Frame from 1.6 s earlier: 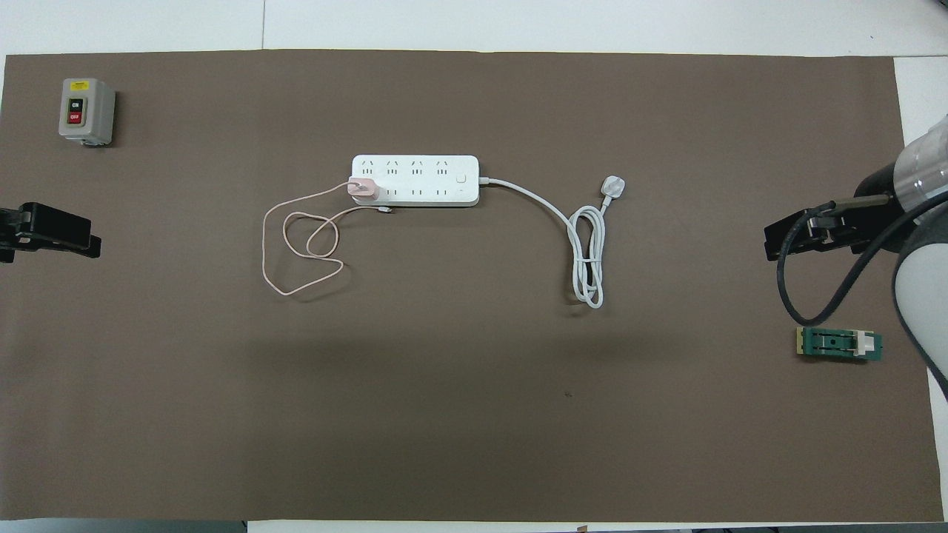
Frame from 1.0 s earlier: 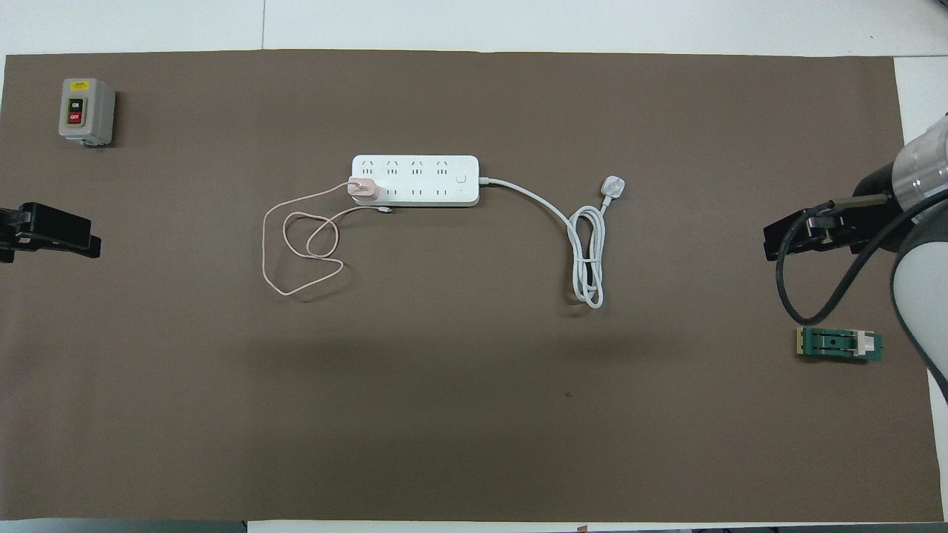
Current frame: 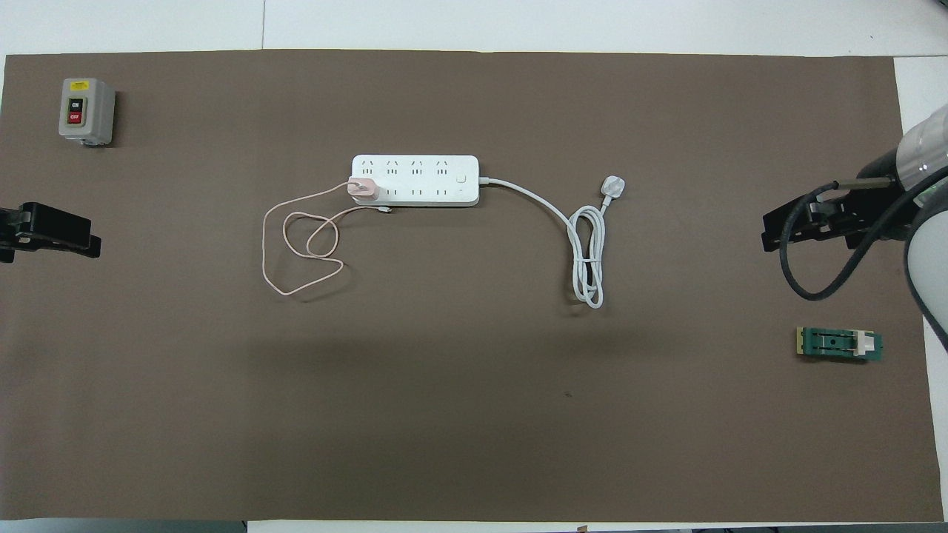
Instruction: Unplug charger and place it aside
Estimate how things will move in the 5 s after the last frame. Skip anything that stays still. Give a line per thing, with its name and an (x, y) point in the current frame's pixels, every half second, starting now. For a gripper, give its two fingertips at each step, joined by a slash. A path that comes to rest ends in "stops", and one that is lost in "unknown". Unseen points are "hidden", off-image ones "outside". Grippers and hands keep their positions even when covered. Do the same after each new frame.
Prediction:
robot's left gripper: (90, 247)/(8, 253) (96, 246)/(15, 252) (147, 218)/(73, 261) (226, 177)/(181, 238) (300, 126)/(295, 184) (315, 124)/(318, 181) (344, 145)/(344, 200) (356, 160)/(349, 215) (358, 167)/(350, 219) (361, 161)/(354, 213) (365, 162)/(358, 214)
robot's right gripper: (846, 239)/(769, 242) (762, 253)/(691, 224) (631, 253)/(584, 200) (573, 245)/(547, 186) (528, 224)/(518, 168) (497, 210)/(494, 156) (494, 216)/(490, 164) (482, 208)/(478, 157) (469, 209)/(465, 160) stops

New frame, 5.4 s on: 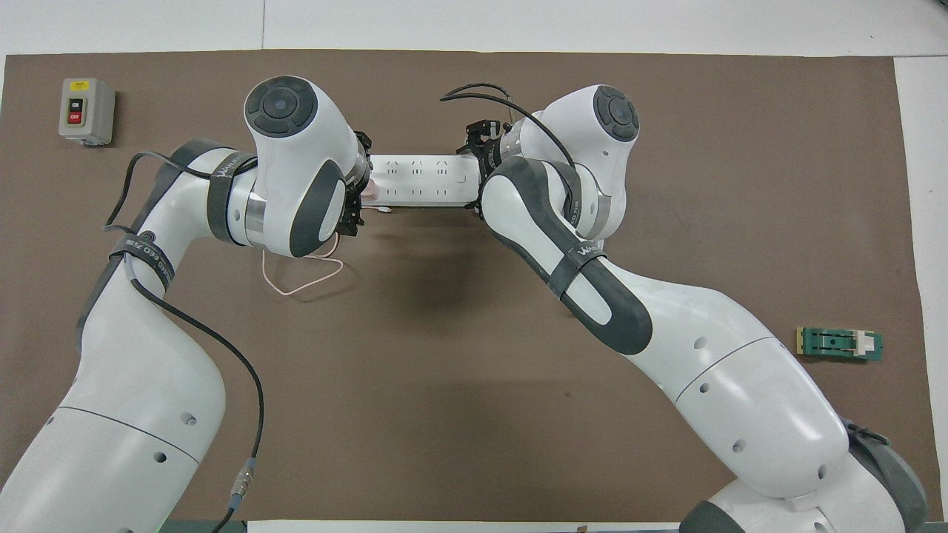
robot's left gripper: (365, 167)/(357, 218) (367, 168)/(360, 215) (366, 178)/(363, 201) stops

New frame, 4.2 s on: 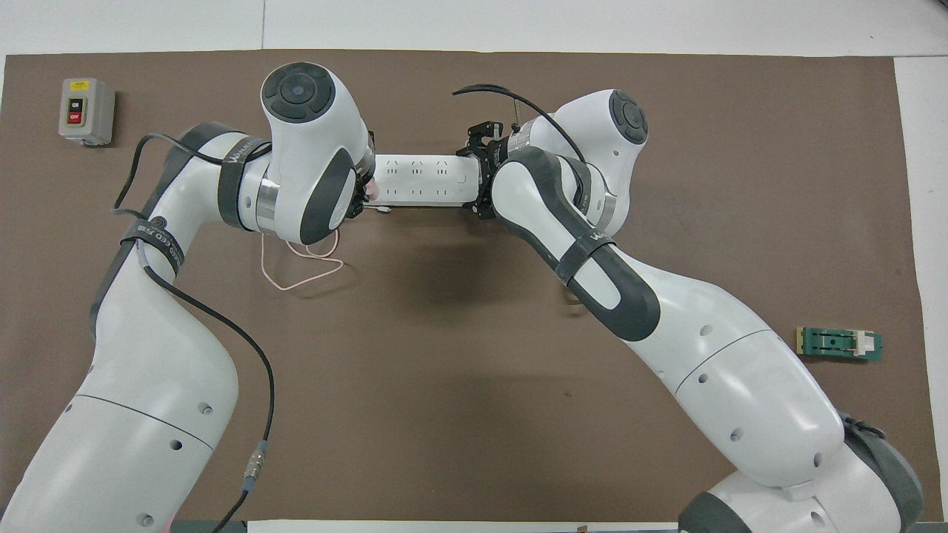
pink charger with cable: (363, 187) (362, 187) (362, 187) (361, 187) (355, 183) (317, 179) (264, 172) (204, 167) (160, 205) (163, 271) (205, 312)
robot's left gripper: (367, 179)/(363, 196) (365, 178)/(361, 195) (365, 178)/(361, 195) (365, 178)/(361, 195) (366, 179)/(363, 195) (281, 168)/(283, 188) (267, 164)/(266, 184) (206, 155)/(196, 174) (173, 198)/(153, 207) (168, 275)/(148, 280) (223, 310)/(205, 312)
robot's right gripper: (466, 204)/(460, 157) (466, 203)/(460, 157) (466, 203)/(460, 157) (466, 203)/(460, 157) (466, 203)/(460, 156) (466, 203)/(460, 156) (466, 202)/(459, 152) (498, 186)/(484, 131) (612, 187)/(576, 133) (814, 193)/(743, 166) (813, 256)/(734, 241)

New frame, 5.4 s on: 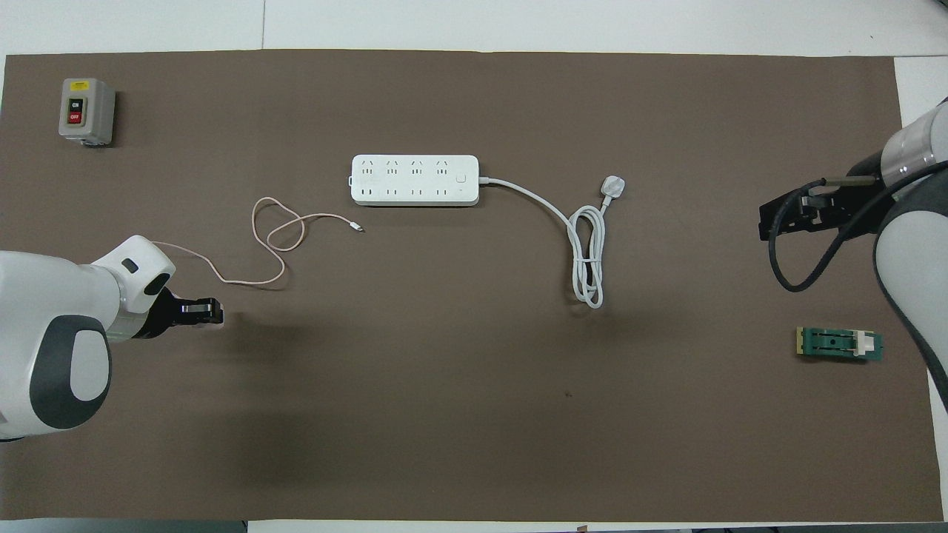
pink charger with cable: (203, 317) (192, 317) (181, 317) (172, 317) stops
robot's left gripper: (217, 313)/(200, 316) (188, 322)/(164, 325) (162, 319)/(108, 328) (102, 286)/(41, 296) (82, 267)/(10, 284) (102, 252)/(26, 268) (112, 229)/(37, 242) (130, 228)/(58, 236) (117, 231)/(43, 239) (110, 239)/(35, 248) (98, 249)/(20, 258)
robot's right gripper: (840, 231)/(765, 231) (835, 227)/(760, 228) (838, 228)/(764, 229) (839, 228)/(764, 229) (838, 228)/(763, 229) (839, 227)/(764, 229) (862, 222)/(786, 220) (895, 218)/(819, 212) (895, 216)/(819, 210) (901, 215)/(824, 209) (919, 216)/(839, 210)

